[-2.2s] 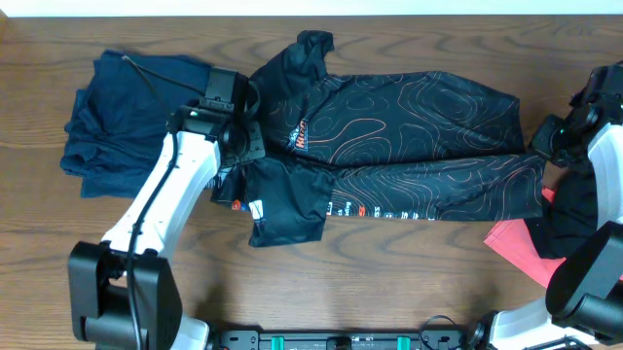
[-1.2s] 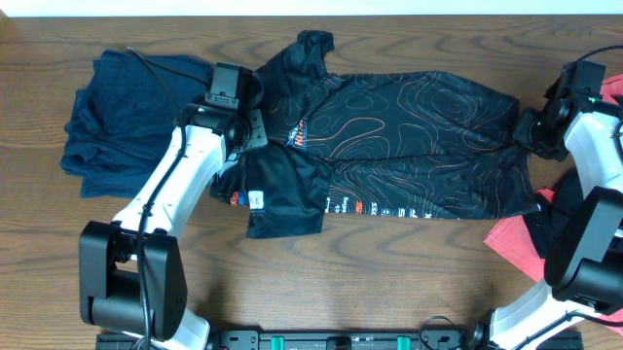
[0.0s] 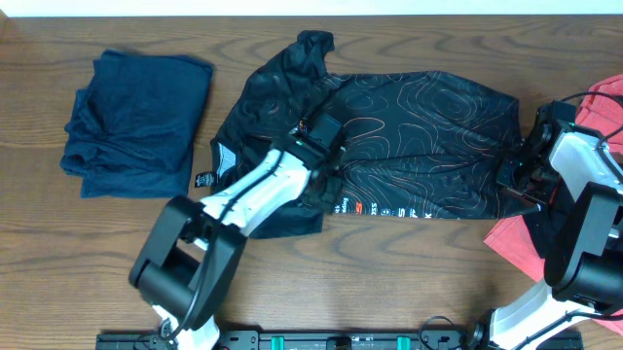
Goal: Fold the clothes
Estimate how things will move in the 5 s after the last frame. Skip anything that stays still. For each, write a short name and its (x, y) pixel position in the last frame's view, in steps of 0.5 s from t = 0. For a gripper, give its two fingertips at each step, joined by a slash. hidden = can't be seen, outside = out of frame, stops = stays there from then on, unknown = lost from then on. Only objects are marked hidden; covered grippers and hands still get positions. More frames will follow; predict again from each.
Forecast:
black patterned jersey: (367, 146) (367, 146) (367, 145) (369, 143) (370, 143) (370, 143) (370, 143) (373, 155) (377, 169) stops
robot's left gripper: (307, 190)/(331, 200) (315, 199)/(321, 202) (307, 192)/(308, 192) (318, 119)/(320, 119) (291, 128)/(322, 137) (225, 161)/(249, 158) (228, 183)/(252, 180) (224, 213)/(249, 210) (215, 241)/(241, 239) (212, 135)/(255, 132) (223, 71)/(261, 69)
robot's right gripper: (503, 192)/(515, 198) (503, 192)/(514, 198) (503, 193)/(514, 198) (503, 193)/(514, 198) (503, 193)/(514, 198) (506, 188)/(516, 192) (508, 199)/(518, 203) (523, 225)/(528, 228) (529, 235)/(534, 239) (526, 163)/(549, 179) (518, 163)/(542, 178)

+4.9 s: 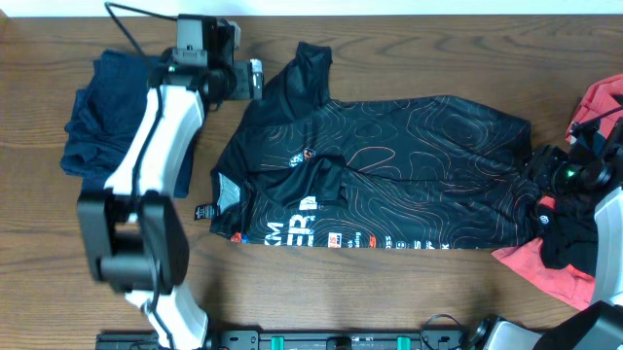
black patterned jersey: (374, 170) (374, 170) (374, 170) (373, 170) (373, 170) (373, 170) (373, 170) (373, 170) (376, 190) (376, 204) (376, 207)
robot's left gripper: (219, 75)/(258, 74) (241, 77)/(275, 77) (269, 85)/(280, 86) (271, 90)/(272, 90) (265, 86)/(265, 86) (265, 91)/(265, 90) (263, 91)/(264, 91) (264, 93)/(265, 93) (256, 132)/(256, 132) (245, 179)/(247, 179) (251, 201)/(252, 201)
robot's right gripper: (519, 162)/(542, 177) (517, 164)/(540, 180) (517, 165)/(539, 180) (526, 166)/(545, 178) (525, 104)/(552, 116) (493, 101)/(516, 111) (484, 110)/(500, 117) (496, 119)/(496, 119) (530, 145)/(530, 145) (535, 176)/(535, 176) (533, 190)/(534, 190)

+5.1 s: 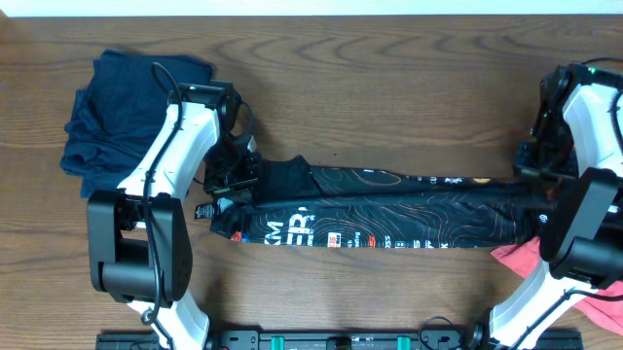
robot's left gripper: (249, 202)/(250, 201) (238, 207)/(247, 206) (269, 164)/(288, 162) (282, 172)/(301, 171) (287, 166)/(305, 165) (286, 161)/(304, 159) (292, 162)/(295, 162) (294, 153)/(295, 152) (340, 184)/(342, 185) (320, 180)/(341, 184) (274, 191)/(294, 192)
robot's right gripper: (533, 197)/(535, 197) (535, 202)/(546, 205) (530, 199)/(543, 203) (529, 199)/(543, 203) (529, 200)/(543, 204) (529, 200)/(543, 204) (529, 201)/(543, 204) (530, 201)/(542, 204) (529, 202)/(542, 205) (529, 203)/(543, 206) (550, 200)/(556, 202)

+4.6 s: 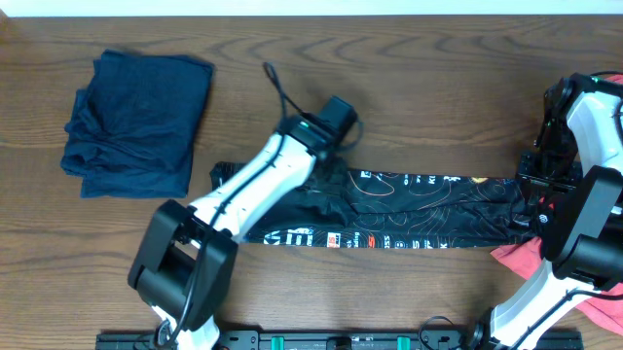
black patterned jersey: (376, 208) (376, 208) (376, 208) (375, 188) (374, 168) (374, 163) (374, 163) (374, 165) (375, 166) (367, 166) (350, 166)
robot's left gripper: (308, 179)/(329, 182) (273, 200)/(291, 200) (273, 210)/(294, 210) (268, 184)/(291, 184) (264, 156)/(286, 153) (260, 166)/(284, 163) (264, 173)/(292, 172) (264, 173)/(292, 172) (262, 176)/(290, 174) stops
robot's right gripper: (530, 203)/(543, 207) (553, 203)/(553, 203) (526, 216)/(527, 217) (518, 194)/(520, 195) (510, 155)/(517, 159) (532, 146)/(549, 154) (510, 170)/(540, 180) (516, 172)/(516, 172) (553, 167)/(553, 167) (488, 154)/(488, 154) (417, 153)/(417, 153)

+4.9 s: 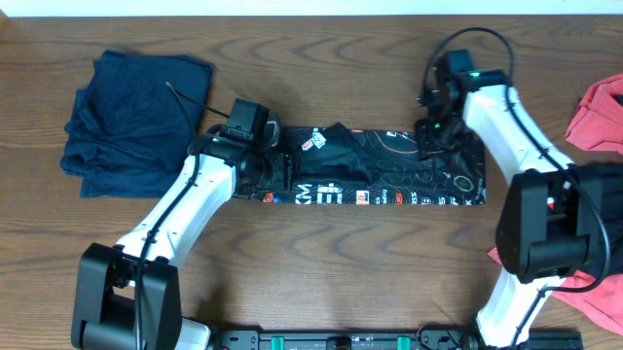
black patterned jersey: (350, 166) (348, 166) (346, 166) (346, 166) (346, 166) (347, 166) (349, 166) (341, 167) (333, 168) (321, 167) (312, 165)
robot's left gripper: (262, 178)/(290, 177) (261, 179)/(290, 178) (261, 179)/(290, 178) (261, 179)/(290, 178) (261, 179)/(290, 178) (245, 175)/(284, 172) (230, 160)/(272, 158) (240, 160)/(276, 158) (269, 163)/(271, 163) (219, 149)/(220, 149) (287, 134)/(288, 134)
robot's right gripper: (426, 153)/(426, 153) (406, 156)/(406, 156) (399, 166)/(409, 164) (411, 164)/(421, 163) (384, 183)/(394, 182) (382, 165)/(415, 161) (395, 148)/(443, 145) (396, 150)/(444, 147) (399, 149)/(448, 146) (450, 143)/(500, 150) (458, 149)/(509, 155)

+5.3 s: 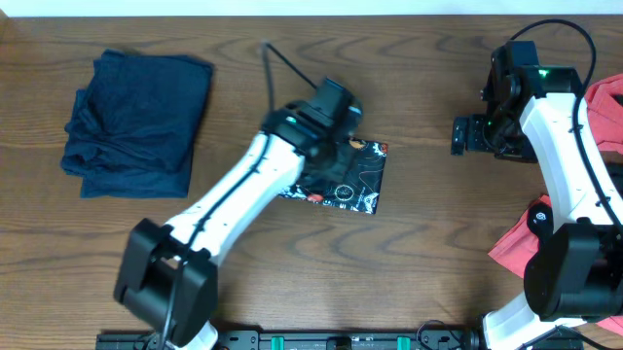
robot's left gripper: (336, 158)/(337, 159) (351, 155)/(352, 155) (348, 148)/(370, 159) (252, 109)/(278, 110) (256, 136)/(280, 136) (272, 155)/(294, 156) stops
robot's right gripper: (458, 152)/(509, 158) (458, 155)/(510, 161) (453, 151)/(504, 157) (371, 142)/(410, 130) (335, 168)/(358, 152) (389, 153)/(392, 152) (415, 154)/(427, 153) (346, 156)/(356, 152) (325, 183)/(334, 180) (367, 197)/(374, 194) (403, 186)/(413, 185)

